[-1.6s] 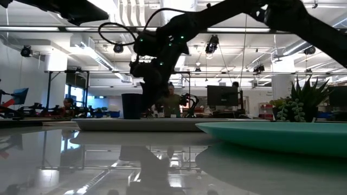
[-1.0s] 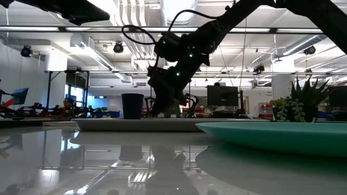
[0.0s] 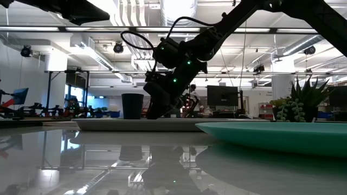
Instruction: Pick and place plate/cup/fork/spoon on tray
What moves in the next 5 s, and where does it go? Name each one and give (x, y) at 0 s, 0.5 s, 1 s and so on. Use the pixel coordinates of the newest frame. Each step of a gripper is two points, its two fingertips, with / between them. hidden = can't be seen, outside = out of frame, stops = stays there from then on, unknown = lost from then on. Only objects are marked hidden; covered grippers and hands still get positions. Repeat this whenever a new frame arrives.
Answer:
teal plastic plate: (309, 139) (309, 139) (309, 139) (309, 139) (309, 139) (309, 139) (309, 139) (309, 139) (309, 139) (305, 140) (287, 132)
robot's right gripper: (153, 99)/(153, 99) (150, 95)/(150, 95) (153, 99)/(153, 99) (150, 96)/(151, 96) (177, 67)/(177, 67) (263, 69)/(266, 74) (309, 78)/(333, 90) (339, 100)/outside (344, 114)/outside (335, 122)/(340, 125) (322, 108)/(322, 108)

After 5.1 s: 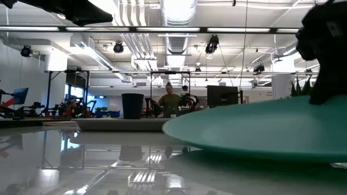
teal plastic plate: (282, 130) (245, 104) (209, 78) (200, 87) (204, 99) (202, 106) (199, 111) (196, 115) (194, 120) stops
robot's right gripper: (314, 98)/(314, 98) (263, 61)/(263, 61) (240, 40)/(240, 40) (227, 53)/(227, 53) (228, 65)/(228, 65) (221, 78)/(221, 78) (217, 87)/(217, 87) (217, 93)/(219, 93) (212, 88)/(216, 89) (193, 91)/(193, 91) (195, 106)/(195, 106)

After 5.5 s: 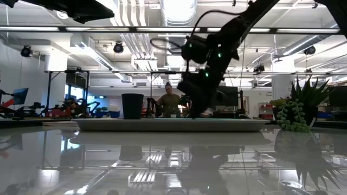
robot's left gripper: (111, 14)/(111, 12) (111, 15)/(111, 13) (110, 27)/(108, 24) (90, 18)/(90, 18) (82, 24)/(82, 24) (79, 33)/(79, 33) (80, 43)/(80, 43) (81, 49)/(81, 49) (82, 55)/(82, 55) (82, 62)/(82, 62) (82, 70)/(82, 70)
robot's right gripper: (194, 102)/(194, 102) (193, 59)/(193, 59) (205, 32)/(205, 32) (237, 20)/(236, 20) (261, 22)/(261, 22) (273, 28)/(273, 28) (282, 27)/(282, 27) (282, 26)/(282, 26) (278, 35)/(278, 35) stops

